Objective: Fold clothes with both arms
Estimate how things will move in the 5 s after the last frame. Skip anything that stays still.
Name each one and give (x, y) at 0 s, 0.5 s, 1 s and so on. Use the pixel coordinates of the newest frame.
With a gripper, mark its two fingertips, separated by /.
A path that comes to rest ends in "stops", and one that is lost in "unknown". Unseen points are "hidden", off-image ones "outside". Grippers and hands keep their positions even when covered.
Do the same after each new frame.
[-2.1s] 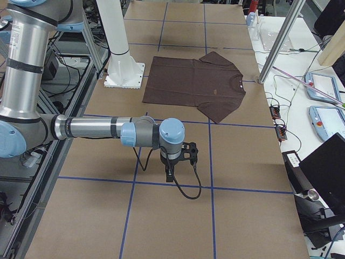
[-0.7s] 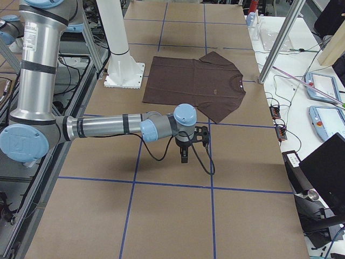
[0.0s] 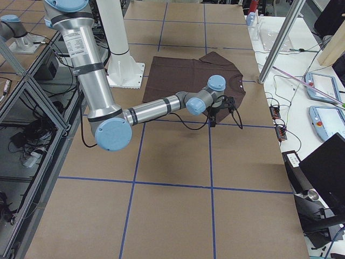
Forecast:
robot's left gripper: outside outside outside outside outside outside outside outside (197, 3)/(195, 4) (206, 23)/(207, 26) (211, 42)/(214, 47)
robot's right gripper: (211, 114)/(211, 127) (220, 111)/(218, 123) (218, 114)/(216, 124) (217, 118)/(216, 125) (217, 118)/(217, 120) (218, 107)/(218, 108) (218, 94)/(218, 94) (221, 92)/(220, 94) (222, 81)/(218, 91) (212, 87)/(208, 98) (210, 88)/(206, 100)

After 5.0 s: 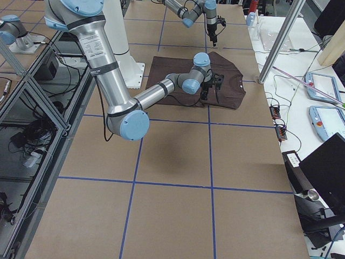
robot's left gripper: (211, 42)/(214, 47) (213, 47)/(215, 52) (212, 50)/(214, 54) (213, 52)/(214, 54) (216, 54)/(216, 54) (219, 56)/(219, 57) (219, 61)/(219, 61) (212, 58)/(214, 61) (197, 53)/(199, 55) (192, 52)/(194, 55) (190, 53)/(193, 56)
robot's right gripper: (210, 88)/(206, 100) (210, 88)/(206, 100) (210, 87)/(205, 99) (210, 86)/(205, 97) (209, 85)/(205, 97) (208, 85)/(203, 97) (208, 85)/(203, 96) (205, 83)/(201, 95) (187, 82)/(181, 92) (165, 84)/(160, 92) (154, 93)/(149, 98)

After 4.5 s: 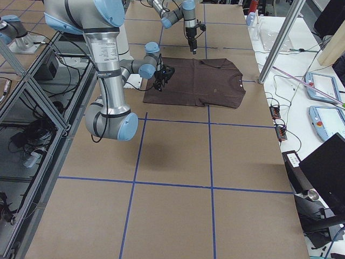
robot's left gripper: (192, 52)/(194, 55) (190, 53)/(193, 56) (190, 53)/(193, 56) (190, 53)/(193, 56) (190, 53)/(193, 56) (174, 55)/(177, 57) (162, 57)/(166, 60) stops
robot's right gripper: (166, 84)/(161, 91) (155, 93)/(149, 98) (149, 97)/(143, 102) (148, 99)/(143, 103) (145, 101)/(145, 101) (146, 97)/(146, 97) (146, 99)/(145, 99) (148, 100)/(142, 104) (147, 100)/(142, 104) (145, 101)/(141, 104) (143, 102)/(141, 103)

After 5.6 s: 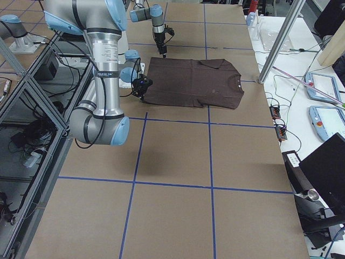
dark brown t-shirt: (192, 83) (192, 83) (192, 83) (192, 83) (192, 83) (191, 82) (191, 81) (194, 81) (198, 81) (202, 81) (206, 81)
robot's left gripper: (161, 55)/(164, 58) (157, 55)/(160, 59) (154, 55)/(156, 59) (151, 56)/(153, 60) (151, 58)/(152, 59) (151, 56)/(151, 56) (149, 49)/(149, 49) (148, 46)/(148, 46) (165, 45)/(165, 45) (189, 46)/(189, 46) (206, 49)/(207, 49)
robot's right gripper: (142, 100)/(142, 100) (143, 98)/(142, 98) (143, 98)/(142, 98) (143, 98)/(142, 98) (143, 98)/(142, 98) (143, 97)/(143, 97) (142, 91)/(142, 91) (145, 86)/(145, 86) (163, 85)/(163, 85) (189, 91)/(189, 91) (209, 95)/(209, 95)

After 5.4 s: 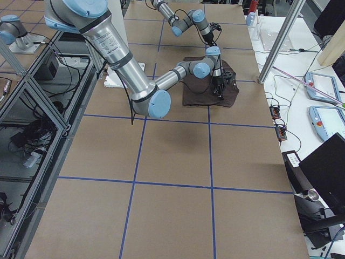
dark brown t-shirt: (209, 81) (211, 81) (212, 81) (212, 81) (212, 81) (212, 81) (212, 81) (212, 81) (212, 81) (208, 83) (202, 85)
robot's right gripper: (221, 99)/(221, 99) (225, 99)/(225, 99) (226, 98)/(226, 99) (228, 96)/(226, 99) (217, 94)/(214, 99) (199, 96)/(195, 102) (193, 98)/(188, 103) (191, 99)/(186, 104) (190, 101)/(187, 105) (188, 101)/(188, 101) (173, 94)/(173, 94)

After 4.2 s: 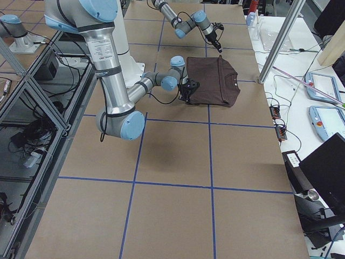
dark brown t-shirt: (212, 81) (206, 83) (194, 86) (173, 90) (168, 90) (164, 91) stops
robot's left gripper: (220, 52)/(221, 53) (220, 52)/(221, 53) (219, 52)/(220, 53) (217, 54)/(218, 54) (209, 52)/(210, 52) (191, 50)/(192, 51) (174, 58)/(177, 59) (171, 61)/(174, 64) stops
robot's right gripper: (189, 102)/(188, 104) (186, 99)/(186, 99) (162, 90)/(162, 90) (134, 82)/(134, 82) (126, 83)/(124, 85) (134, 81)/(127, 90) (150, 79)/(142, 88) (157, 80)/(149, 89) stops

